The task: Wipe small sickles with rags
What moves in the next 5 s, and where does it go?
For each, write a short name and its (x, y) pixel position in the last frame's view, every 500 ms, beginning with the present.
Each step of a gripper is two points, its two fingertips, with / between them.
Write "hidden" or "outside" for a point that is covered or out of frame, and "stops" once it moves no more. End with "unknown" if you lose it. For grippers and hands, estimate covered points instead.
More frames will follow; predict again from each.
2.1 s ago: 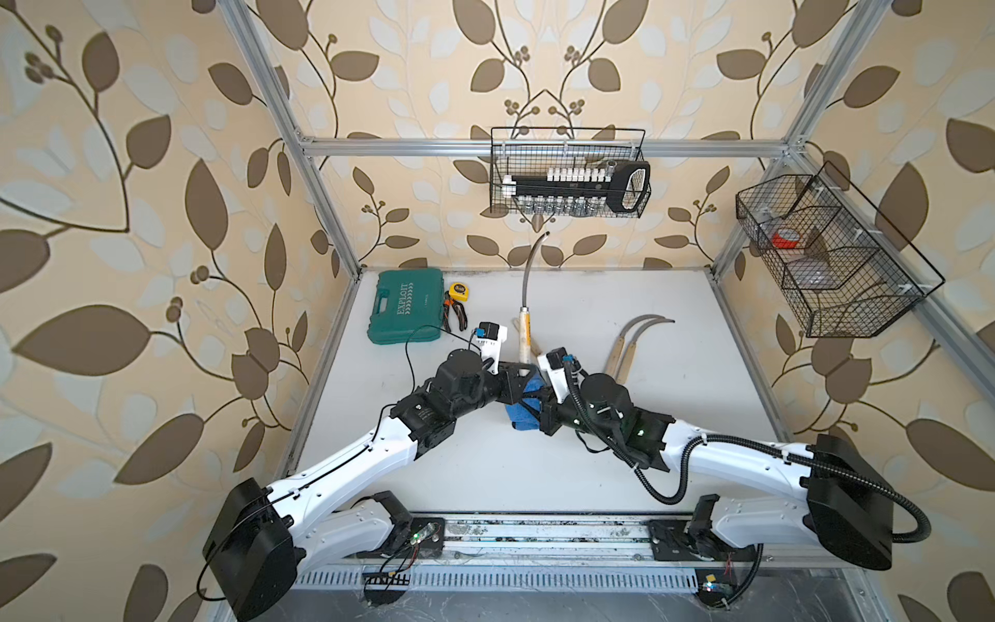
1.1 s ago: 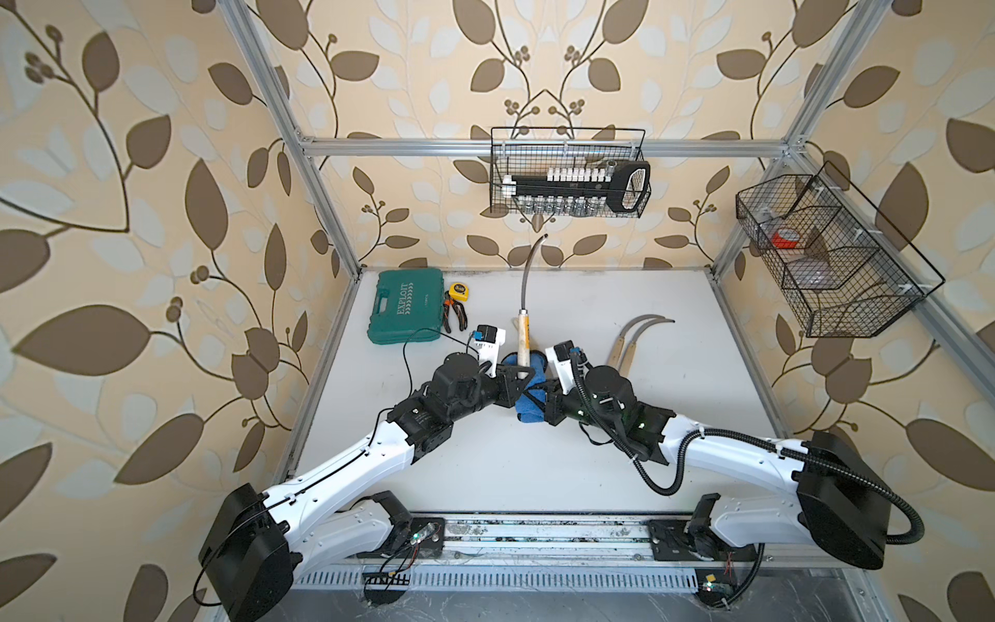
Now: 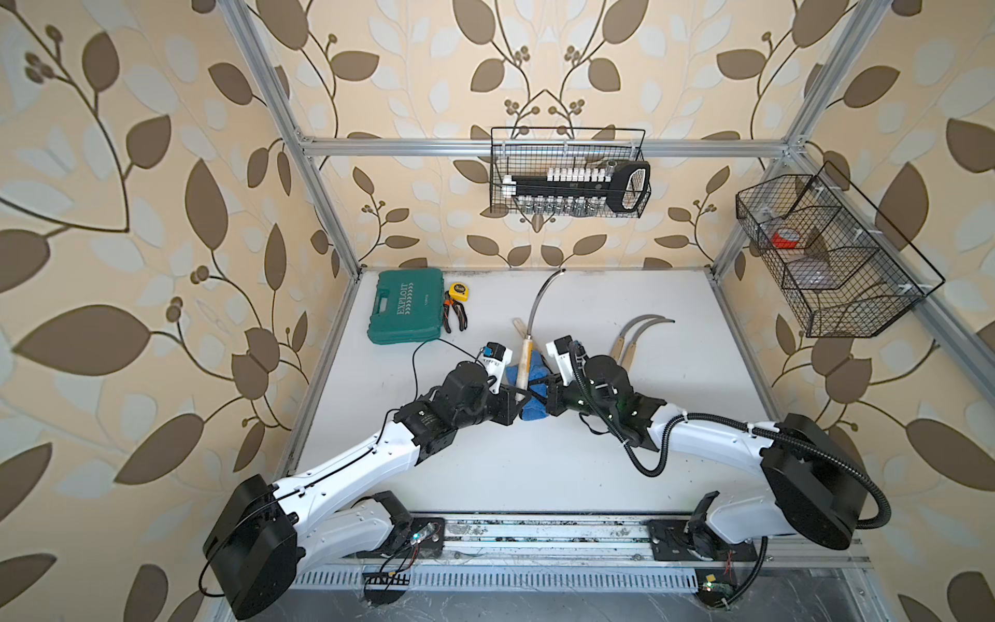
blue rag: (530, 386) (542, 365) (543, 380) (545, 366) (545, 364) (541, 382) (544, 387) (543, 379) (538, 372) (539, 383) (555, 353)
robot's right gripper: (525, 384)/(527, 383) (531, 359)/(533, 359) (530, 390)/(532, 389) (541, 345)/(543, 344) (539, 403)/(542, 401) (538, 362)/(540, 361) (543, 376)/(546, 375) (534, 394)/(537, 392) (535, 349)/(537, 348) (530, 387)/(532, 386) (551, 346)/(553, 346)

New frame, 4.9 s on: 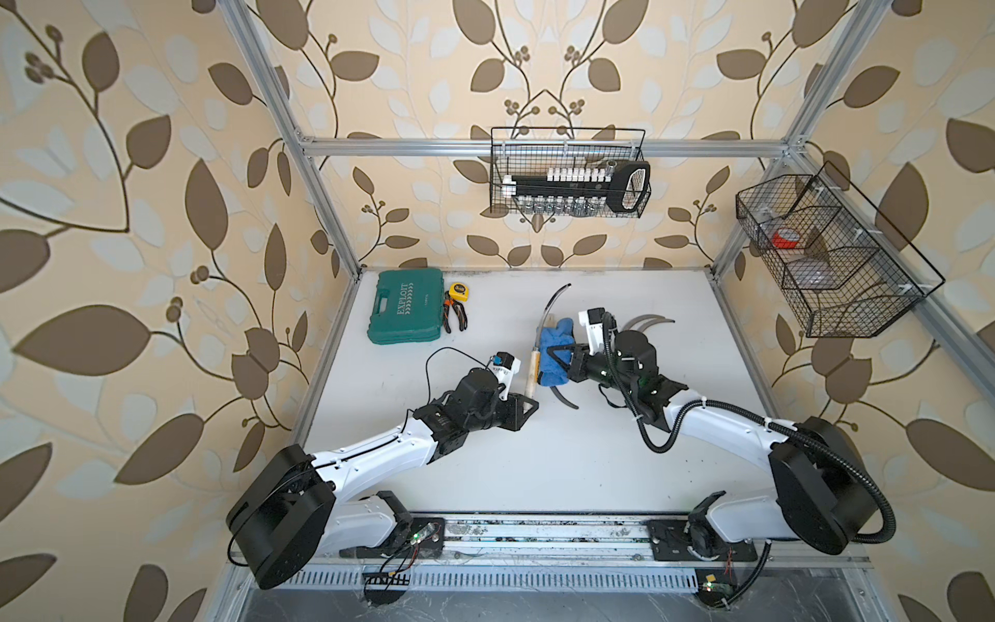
blue rag: (555, 353) (554, 353) (550, 350) (546, 346) (544, 337) (551, 310) (545, 328) (539, 344) (539, 343) (539, 342) (554, 303)
robot's right gripper: (549, 350)/(551, 349) (549, 349)/(551, 349) (547, 345)/(548, 345) (540, 343)/(542, 343) (542, 336)/(543, 336) (551, 295)/(553, 295) (543, 333)/(545, 333) (543, 325)/(544, 325) (555, 297)/(556, 297) (537, 337)/(539, 337) (551, 299)/(553, 299)

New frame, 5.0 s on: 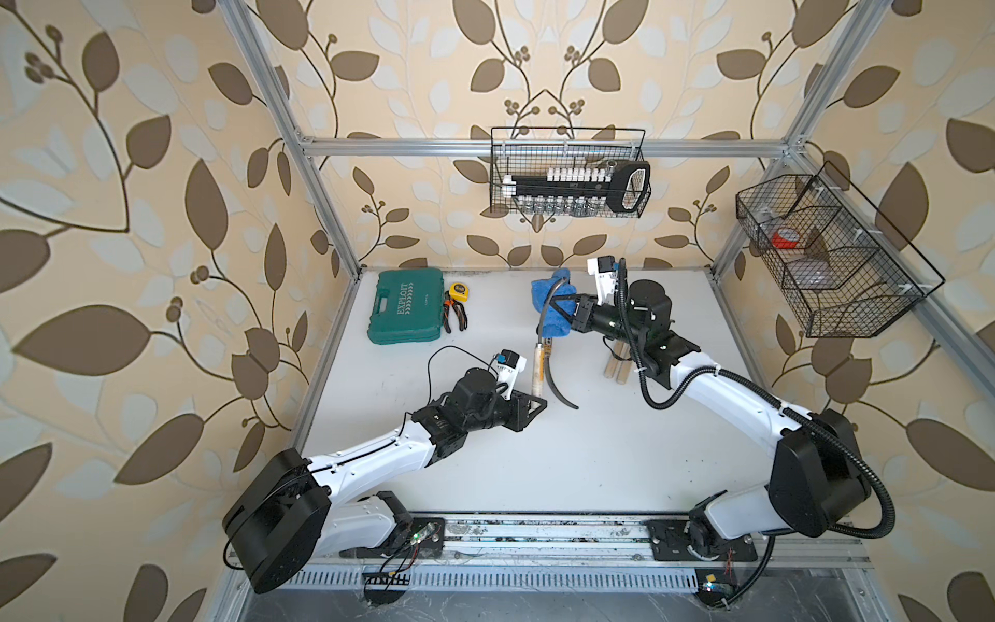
small sickle with plain wooden handle: (541, 339) (538, 345) (537, 344) (531, 343) (498, 340) stops
blue rag: (554, 303) (539, 344) (555, 310) (596, 292) (647, 340) (648, 363) (648, 369) (668, 372) stops
robot's left gripper: (537, 401)/(545, 404) (532, 412)/(539, 414) (532, 408)/(539, 410) (526, 408)/(534, 410) (492, 402)/(502, 402) (481, 396)/(491, 396) (485, 384)/(494, 384) (488, 380)/(497, 380) (484, 381)/(498, 381) (500, 346)/(526, 345) (557, 336)/(575, 339)
robot's right gripper: (551, 299)/(553, 299) (537, 340)/(539, 339) (550, 294)/(552, 294) (590, 287)/(592, 287) (639, 345)/(642, 345) (639, 362)/(642, 362) (641, 363)/(644, 363) (667, 368)/(670, 370) stops

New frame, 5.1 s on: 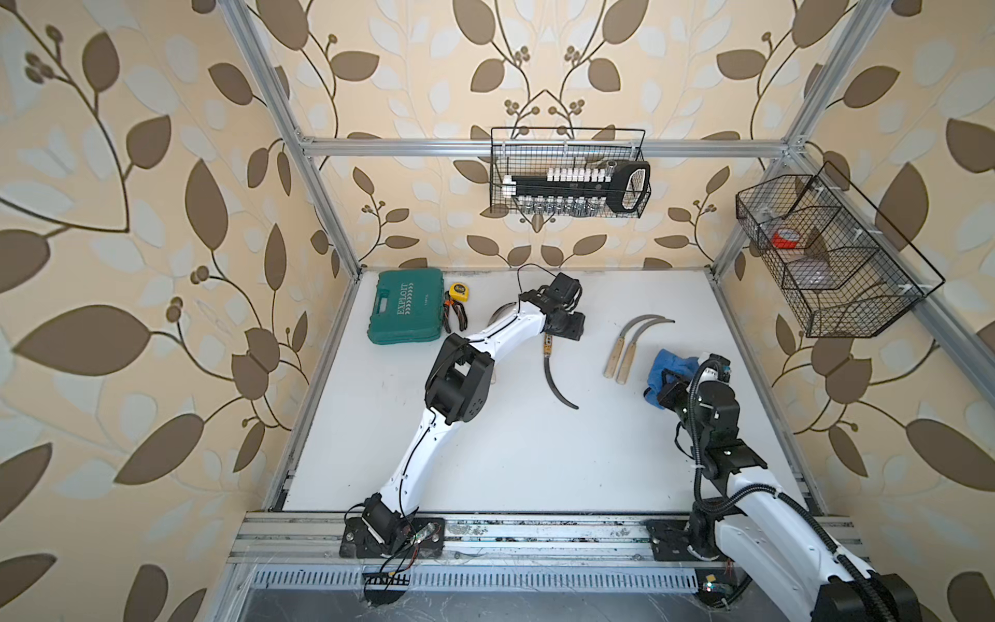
small sickle with orange-labelled handle: (552, 362) (552, 362) (540, 363) (534, 365) (535, 367) (533, 377) (531, 383) stops
robot's left gripper: (565, 327)/(582, 331) (556, 330)/(574, 335) (530, 343)/(546, 348) (518, 357)/(535, 362) (506, 344)/(524, 347) (496, 378)/(515, 380) (498, 395)/(519, 399) (492, 397)/(515, 401) (488, 420)/(509, 425) stops

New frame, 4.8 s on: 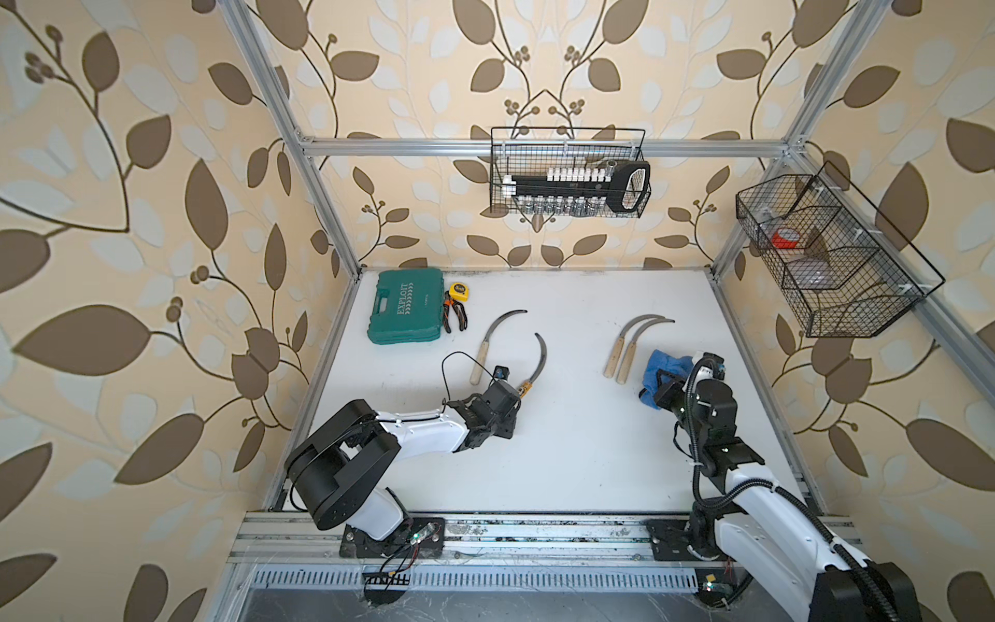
blue rag: (665, 378) (665, 378) (641, 369) (552, 381) (546, 383) (539, 385) (529, 388) (536, 386) (528, 392) (530, 388) (522, 397)
robot's left gripper: (495, 413)/(510, 416) (497, 418)/(511, 422) (503, 418)/(513, 421) (514, 410)/(523, 414) (517, 409)/(526, 413) (515, 413)/(524, 418) (514, 414)/(522, 419) stops
robot's right gripper: (660, 372)/(663, 374) (660, 373)/(663, 374) (633, 362)/(636, 363) (548, 383)/(551, 382) (539, 391)/(541, 390) (530, 390)/(532, 389) (518, 399)/(520, 398) (535, 385)/(538, 384) (514, 402)/(516, 401) (534, 383)/(536, 382) (515, 404)/(517, 402)

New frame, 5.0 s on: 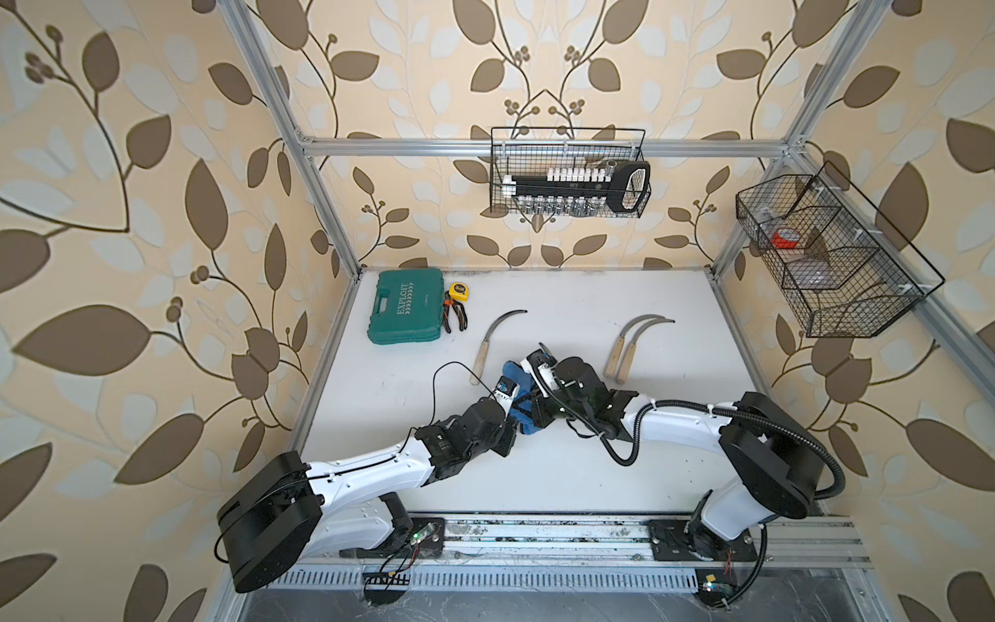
blue rag: (522, 397) (550, 375) (569, 346) (574, 328) (568, 338) (565, 347) (562, 356) (558, 348) (560, 356) (550, 360) (547, 347)
robot's right gripper: (515, 404)/(517, 402) (552, 375)/(554, 374) (566, 336)/(569, 336) (574, 313)/(578, 313) (557, 343)/(560, 342) (555, 353)/(558, 352) (549, 376)/(552, 375) (555, 344)/(558, 343) (555, 358)/(558, 357) (546, 378)/(549, 376) (557, 337)/(560, 337)

